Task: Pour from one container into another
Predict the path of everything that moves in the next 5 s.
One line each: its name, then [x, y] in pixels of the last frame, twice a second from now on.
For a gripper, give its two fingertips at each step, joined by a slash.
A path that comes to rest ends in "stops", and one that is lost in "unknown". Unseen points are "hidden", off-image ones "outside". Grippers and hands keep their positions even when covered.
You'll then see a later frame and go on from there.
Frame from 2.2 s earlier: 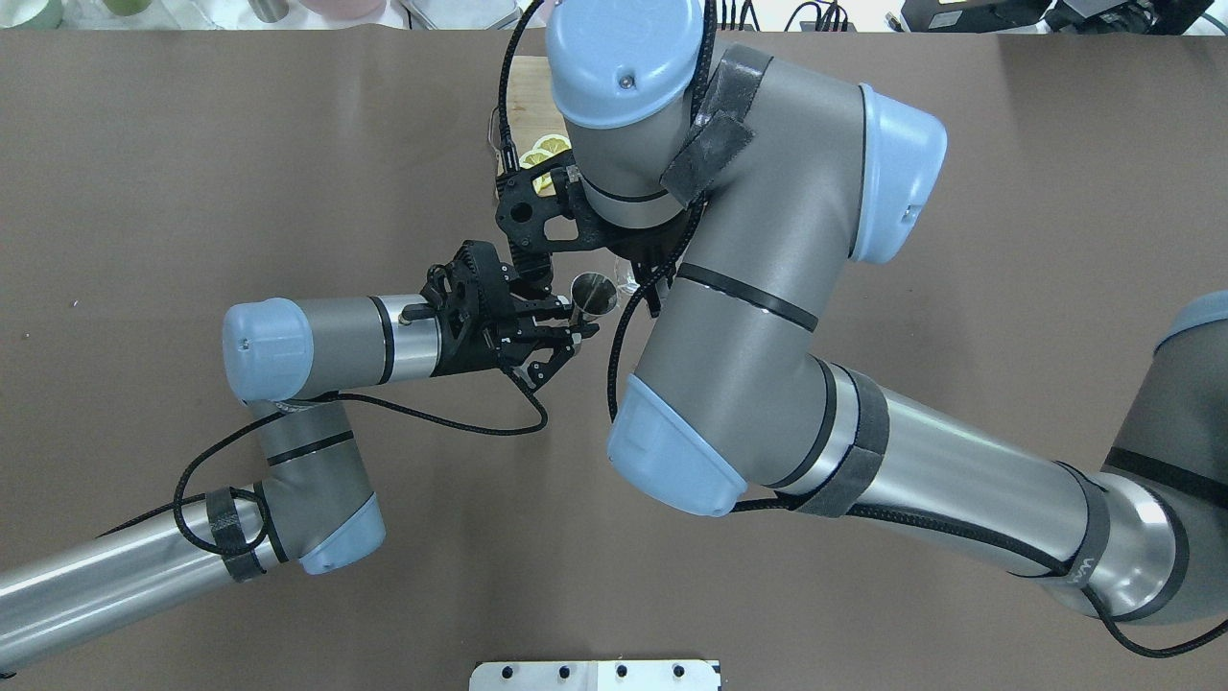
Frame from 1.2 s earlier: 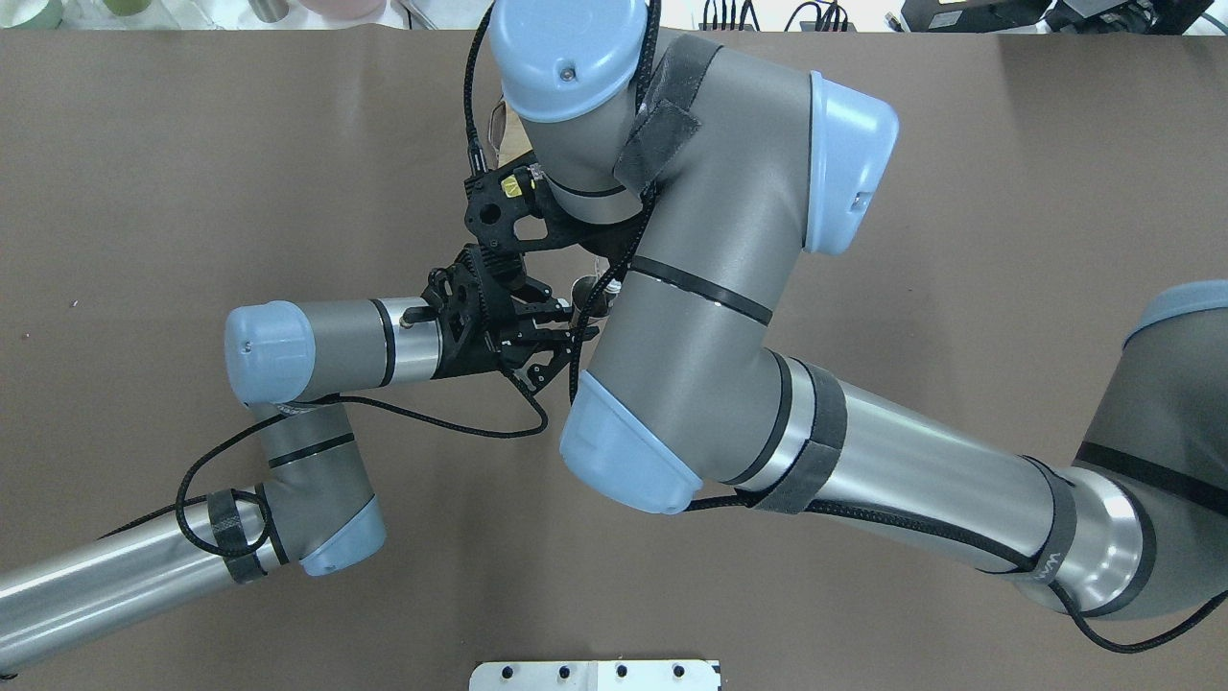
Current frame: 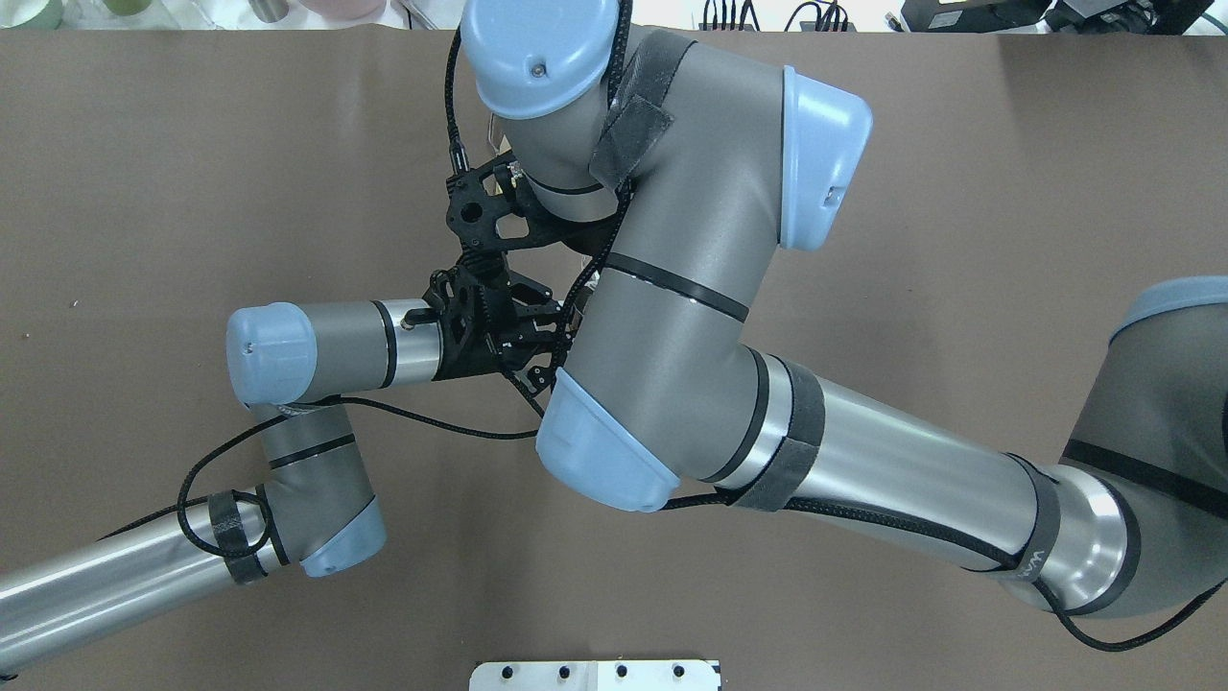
steel jigger: [591, 311] [591, 311] [591, 311] [591, 311] [591, 313] [591, 315] [581, 301] [544, 254] [479, 216] [425, 191] [409, 214]
small clear glass: hidden hidden hidden hidden [599, 267] [617, 250] [689, 207] [799, 190] [891, 189] [969, 192] [993, 209]
robot's left gripper: [596, 317]/[602, 333] [595, 317]/[600, 333] [594, 317]/[599, 333] [593, 319]/[598, 335] [592, 321]/[598, 337] [591, 323]/[596, 339] [587, 313]/[593, 329] [550, 259]/[556, 275] [488, 219]/[495, 234] [415, 180]/[424, 194] [354, 161]/[365, 174]
robot's right gripper: [629, 296]/[614, 251] [633, 292]/[618, 247] [637, 291]/[621, 246] [635, 288]/[620, 243] [624, 291]/[608, 246] [639, 281]/[622, 234] [704, 241]/[689, 193] [805, 228]/[791, 179] [902, 225]/[889, 179] [971, 218]/[959, 177] [1008, 234]/[996, 195]

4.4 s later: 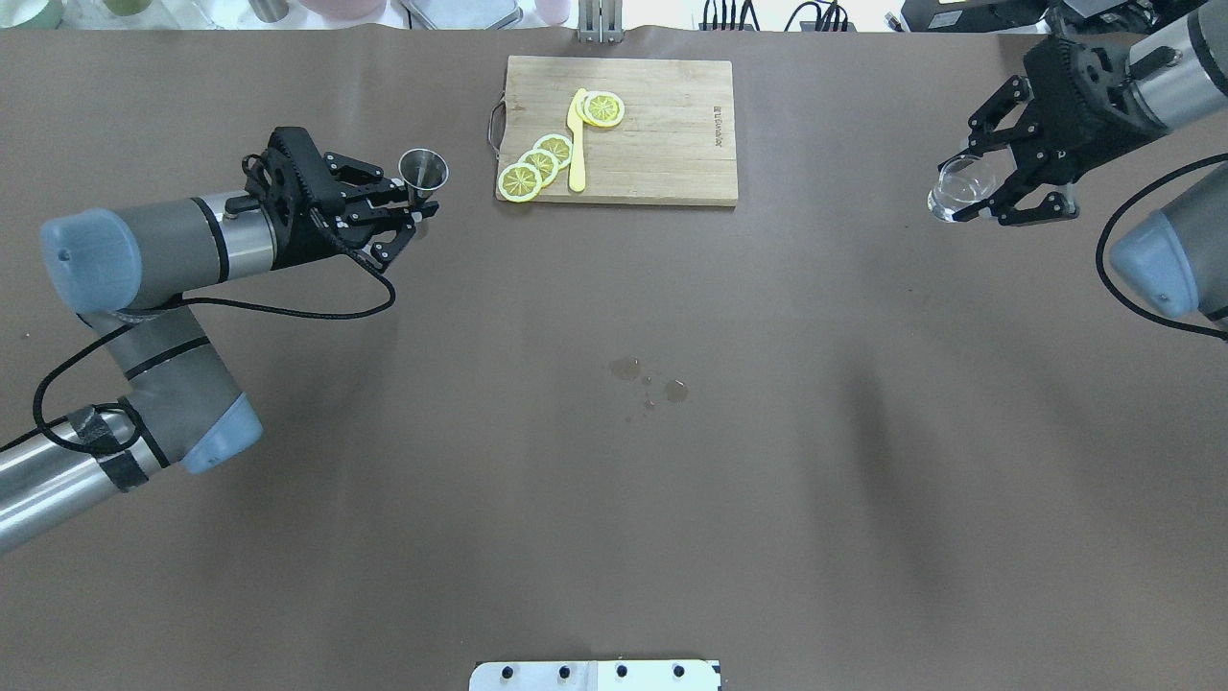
steel jigger: [428, 186] [413, 209] [397, 232] [382, 255] [387, 270] [395, 291] [383, 309] [358, 320] [344, 329] [345, 339] [351, 353]
small clear glass: [963, 188] [988, 205] [1013, 222] [1038, 240] [1039, 242] [1006, 218] [990, 232] [996, 250] [982, 276] [966, 304] [961, 319]
robot's left gripper: [431, 190]/[439, 204] [360, 162]/[370, 176] [377, 193]/[390, 202] [395, 238]/[409, 245] [398, 266]/[412, 274] [402, 282]/[416, 290] [395, 305]/[408, 313] [363, 313]/[377, 321] [351, 321]/[365, 329] [352, 330]/[365, 338] [359, 343]/[373, 351]
robot's right gripper: [959, 218]/[946, 176] [1003, 230]/[991, 191] [1020, 245]/[1007, 208] [1031, 262]/[1019, 226] [1032, 264]/[1022, 227] [995, 238]/[990, 201] [967, 247]/[967, 209] [984, 271]/[988, 232] [967, 292]/[975, 256] [951, 320]/[959, 285] [949, 335]/[956, 301]

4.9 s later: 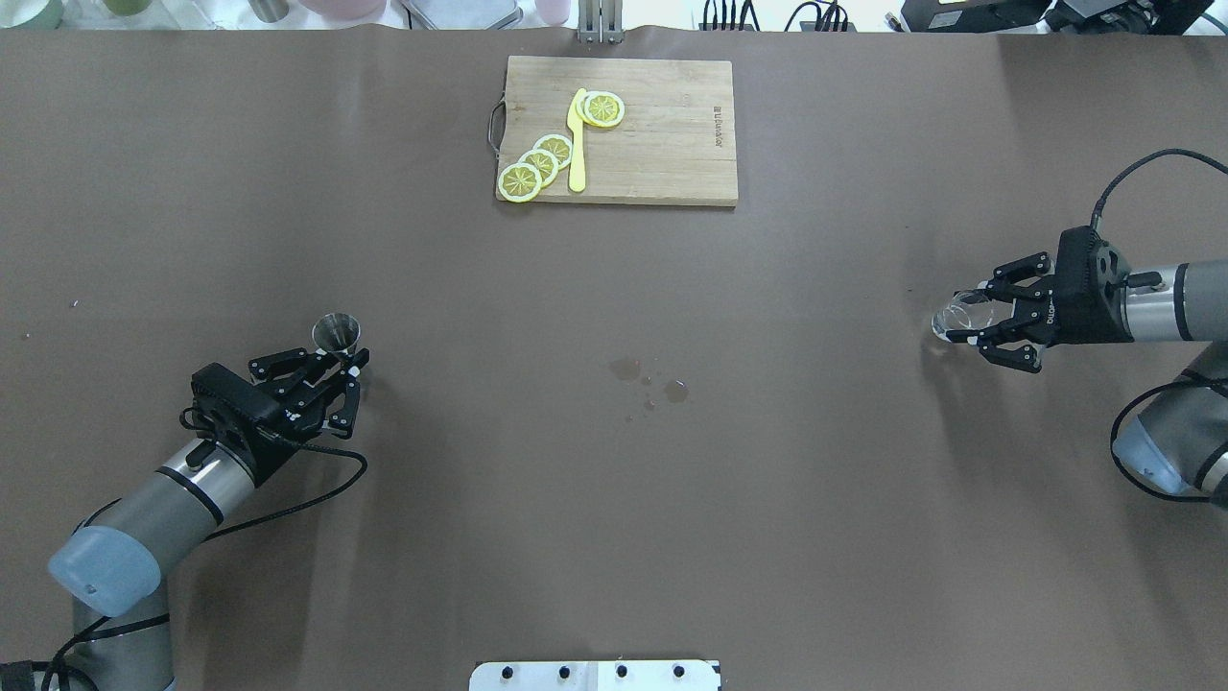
steel jigger: [351, 353] [351, 355] [351, 359] [351, 362] [351, 365] [351, 371] [351, 378] [351, 385] stops
robot's left gripper: [359, 342]/[372, 351] [360, 343]/[374, 351] [361, 345]/[374, 354] [362, 350]/[375, 359] [363, 354]/[376, 362] [365, 359]/[379, 369] [366, 365]/[383, 377] [361, 363]/[388, 382] [347, 357]/[400, 395] [336, 357]/[392, 398] [324, 355]/[381, 397]
robot's right gripper: [949, 334]/[956, 300] [948, 340]/[955, 306] [945, 341]/[952, 307] [943, 342]/[950, 308] [942, 341]/[950, 304] [946, 352]/[959, 291] [960, 358]/[973, 293] [1040, 339]/[1059, 271] [1123, 300]/[1161, 242] outside outside

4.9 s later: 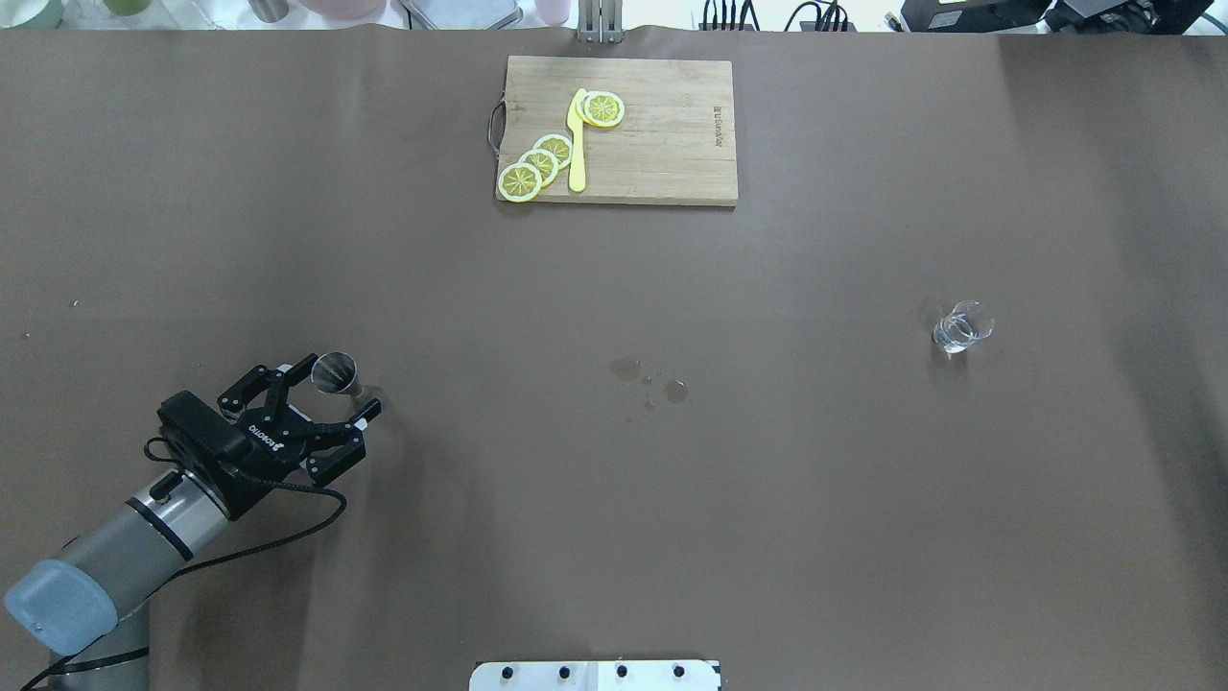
robot's left gripper: [325, 356]/[381, 398] [304, 347]/[360, 392] [281, 317]/[339, 365] [276, 285]/[342, 333] [247, 201]/[319, 246] [194, 160]/[269, 200] [102, 212]/[182, 239] [46, 261]/[126, 276] [10, 280]/[86, 292] outside/[8, 264] outside

